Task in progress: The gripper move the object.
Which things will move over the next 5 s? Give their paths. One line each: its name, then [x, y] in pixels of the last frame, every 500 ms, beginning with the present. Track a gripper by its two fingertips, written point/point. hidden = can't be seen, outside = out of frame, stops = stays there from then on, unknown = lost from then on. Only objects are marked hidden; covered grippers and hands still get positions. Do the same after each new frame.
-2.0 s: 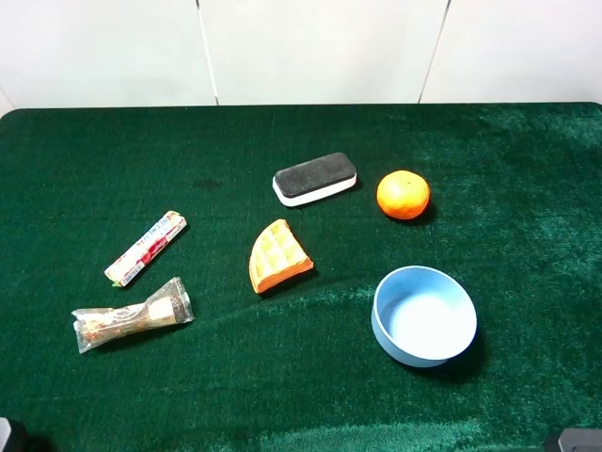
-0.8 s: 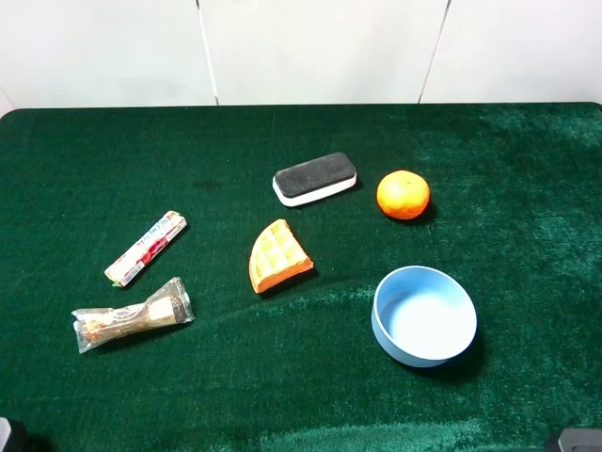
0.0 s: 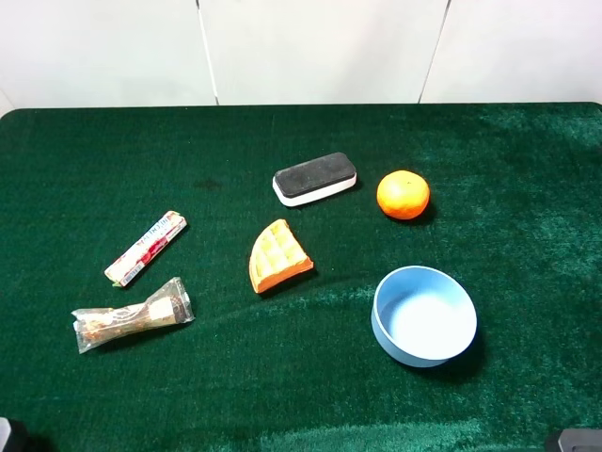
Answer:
black robot gripper: outside [559, 141]/[511, 119] [412, 143]/[388, 126] [322, 201]/[337, 164] [262, 248]/[313, 193] [246, 257]/[306, 205] [246, 261]/[302, 217] [248, 262]/[299, 223] [243, 263]/[295, 225] [255, 259]/[286, 233] [255, 259]/[286, 233]

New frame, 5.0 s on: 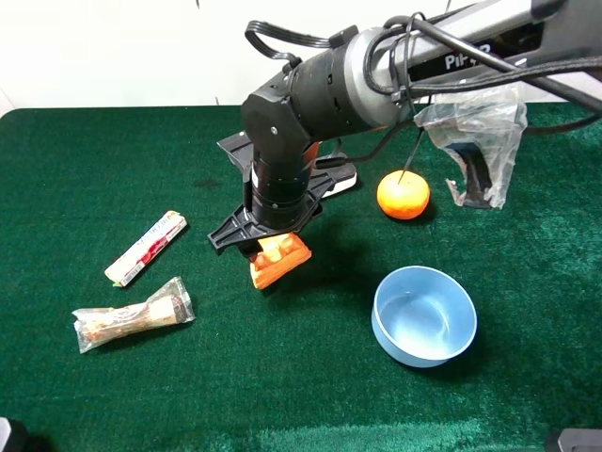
waffle wedge: [277, 253] [279, 253] [290, 252] [292, 240] [321, 204] [388, 160] [489, 144] [547, 162] [558, 193] [565, 214] [546, 233]
black robot gripper: [255, 259]/[286, 233] [257, 257]/[287, 231] [286, 235]/[296, 225] [293, 217]/[304, 207] [324, 178]/[334, 168] [394, 133]/[404, 123] [501, 118]/[510, 107] [563, 141]/[571, 129] [575, 177]/[584, 167] [586, 203]/[595, 193] [569, 224]/[578, 215]

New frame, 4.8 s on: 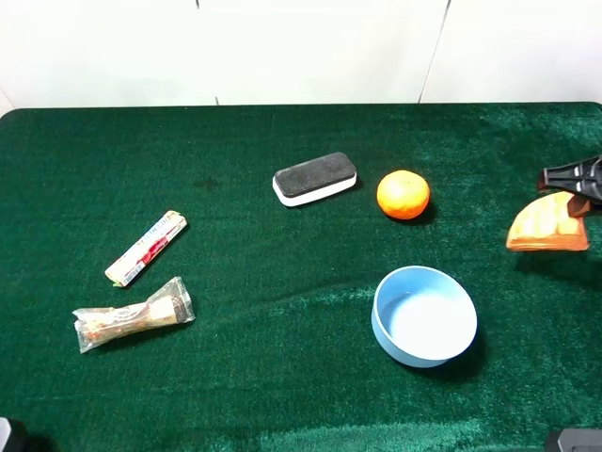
waffle wedge: [549, 224] [540, 247] [531, 270] [535, 278] [537, 282] stops
black robot gripper: [573, 215]/[581, 205] [564, 238]/[574, 230] [555, 262]/[566, 254] [544, 260]/[576, 260] [529, 257]/[587, 264] [524, 244]/[600, 257] outside outside outside outside outside

